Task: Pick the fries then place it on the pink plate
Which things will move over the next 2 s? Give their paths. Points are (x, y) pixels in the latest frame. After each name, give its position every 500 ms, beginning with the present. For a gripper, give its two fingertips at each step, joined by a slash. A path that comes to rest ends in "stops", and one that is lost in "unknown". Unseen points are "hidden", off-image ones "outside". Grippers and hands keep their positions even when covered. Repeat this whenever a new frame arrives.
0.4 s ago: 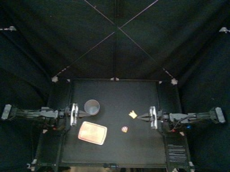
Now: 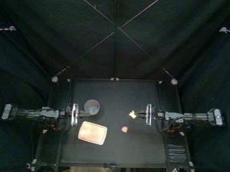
right gripper: (134, 114)/(134, 112) (134, 112)/(136, 102) (139, 115)/(141, 107) (139, 116)/(139, 108) (139, 116)/(138, 108)

